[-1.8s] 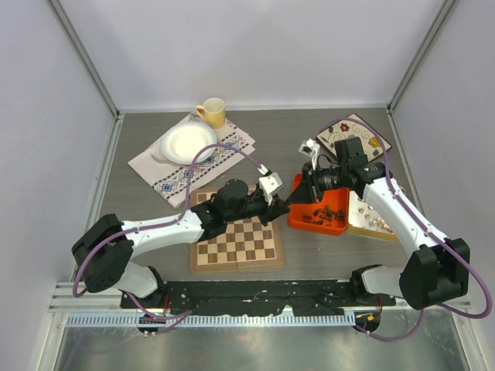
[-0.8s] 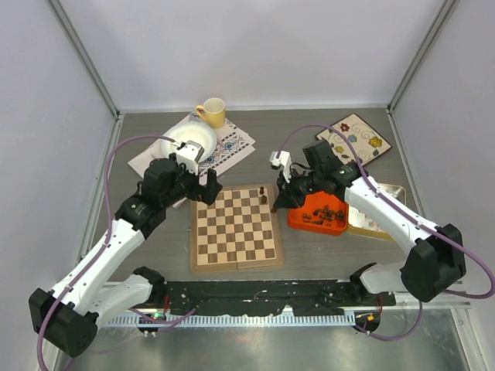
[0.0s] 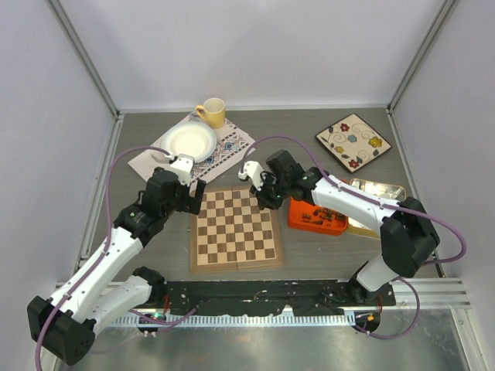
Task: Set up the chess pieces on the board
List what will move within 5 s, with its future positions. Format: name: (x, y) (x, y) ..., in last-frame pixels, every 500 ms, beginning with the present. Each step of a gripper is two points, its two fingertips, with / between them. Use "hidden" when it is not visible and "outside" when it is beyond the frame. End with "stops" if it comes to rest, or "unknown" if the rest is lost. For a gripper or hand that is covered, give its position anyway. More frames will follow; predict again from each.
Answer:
robot's left gripper: (172, 188)/(200, 197) (172, 189)/(200, 197) (172, 189)/(199, 197) (172, 189)/(199, 197) (172, 189)/(199, 197) (172, 189)/(199, 197) (172, 189)/(199, 197) (172, 189)/(199, 197) (184, 188)/(210, 194) (202, 189)/(225, 193) (206, 193)/(227, 196)
robot's right gripper: (260, 204)/(261, 202) (262, 207)/(263, 205) (263, 208)/(264, 206) (262, 206)/(263, 205) (262, 206)/(263, 204) (261, 207)/(263, 203) (261, 207)/(263, 203) (259, 199)/(262, 194) (287, 186)/(291, 180) (312, 193)/(317, 188) (312, 209)/(317, 205)

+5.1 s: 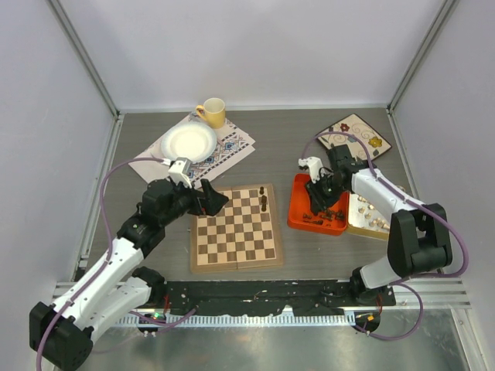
dark chess piece: (317, 212) (317, 212) (316, 212) (316, 213) hidden hidden hidden hidden (249, 186) (252, 189) (253, 192)
robot's left gripper: (206, 194)/(227, 197) (205, 194)/(226, 198) (204, 194)/(225, 198) (201, 194)/(222, 198) (191, 189)/(215, 196) (179, 187)/(206, 196) (174, 187)/(202, 197) (172, 187)/(199, 196) stops
robot's right gripper: (312, 211)/(317, 207) (314, 213)/(318, 208) (314, 213)/(317, 210) (315, 212)/(316, 211) (316, 195)/(317, 194) (314, 174)/(315, 173) (289, 162)/(290, 160) (259, 170)/(260, 167) (248, 186)/(248, 184) (250, 189)/(250, 187) (251, 191)/(252, 189)

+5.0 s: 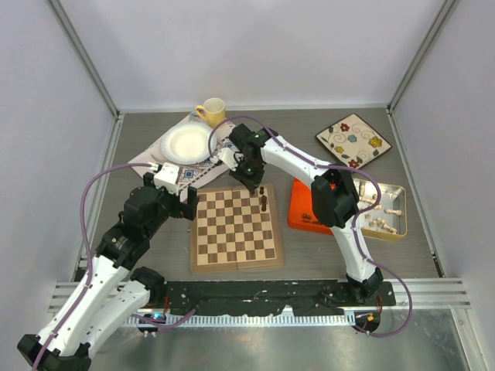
dark chess pawn: hidden hidden hidden hidden (326, 208) (326, 208) (326, 208) (326, 208) (326, 207) (324, 197) (316, 190)
robot's left gripper: (170, 186)/(198, 196) (170, 186)/(198, 196) (170, 186)/(198, 196) (174, 186)/(202, 195) (198, 184)/(221, 188) (212, 181)/(233, 183) (221, 180)/(239, 181) (220, 183)/(238, 183) (220, 183)/(237, 184) (223, 184)/(240, 186) (264, 198)/(278, 207)
robot's right gripper: (251, 191)/(252, 189) (252, 192)/(253, 190) (249, 192)/(251, 186) (250, 176)/(253, 169) (304, 178)/(310, 173) (321, 200)/(326, 196) (323, 203)/(328, 200) (323, 206)/(328, 203) (324, 207)/(327, 206) (324, 201)/(326, 200) (320, 188)/(322, 187)

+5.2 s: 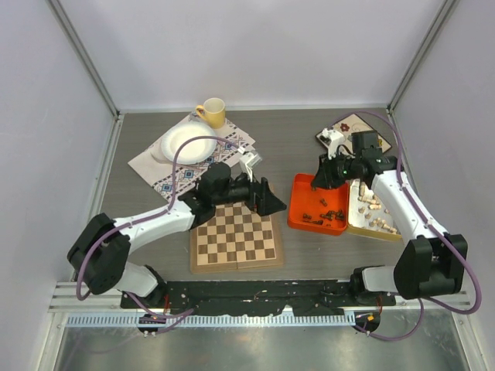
dark chess pawn: (313, 188) (299, 183) (298, 182) hidden hidden hidden hidden (287, 195) (278, 193) (261, 190) (251, 199)
robot's left gripper: (274, 196)/(286, 206) (289, 185)/(302, 194) (293, 183)/(302, 188) (296, 185)/(299, 187) (291, 194)/(293, 196) (293, 195)/(295, 198) (293, 196)/(295, 198) (292, 194)/(296, 200) (258, 174)/(275, 192) (179, 172)/(205, 178) (163, 187)/(191, 192)
robot's right gripper: (312, 184)/(314, 183) (300, 179)/(301, 178) (298, 180)/(299, 180) (297, 182)/(300, 181) (296, 187)/(301, 185) (293, 193)/(296, 192) (292, 193)/(295, 192) (292, 193)/(293, 193) (286, 188)/(287, 187) (264, 186)/(264, 185) (252, 196)/(252, 195)

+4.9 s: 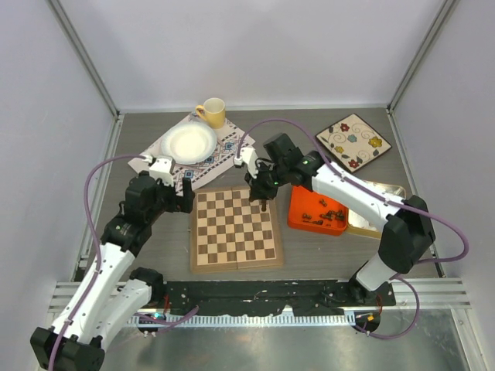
robot's right gripper: (252, 196)/(252, 195) (253, 194)/(253, 193) (252, 200)/(253, 199) (251, 199)/(252, 198) (253, 201)/(254, 199) (251, 201)/(253, 196) (250, 201)/(251, 199) (254, 209)/(254, 209) (254, 205)/(254, 205) (254, 204)/(254, 204) (250, 206)/(250, 205)

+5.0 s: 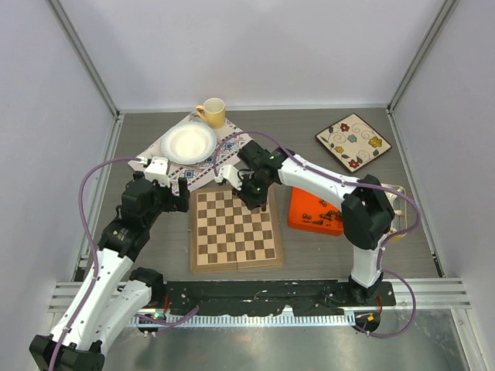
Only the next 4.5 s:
robot's left gripper: (159, 186)/(188, 190) (186, 184)/(209, 186) (203, 187)/(221, 186) (203, 190)/(221, 189) (203, 191)/(221, 190) (203, 191)/(221, 190) (201, 192)/(219, 192) (177, 184)/(202, 190) (158, 187)/(187, 193) (158, 188)/(187, 194)
robot's right gripper: (250, 209)/(250, 208) (301, 179)/(304, 176) (325, 203)/(328, 200) (327, 208)/(332, 205) (327, 212)/(332, 209) (329, 213)/(331, 212) (327, 191)/(328, 190) (264, 199)/(264, 197) (250, 210)/(250, 208) (254, 209)/(254, 207)

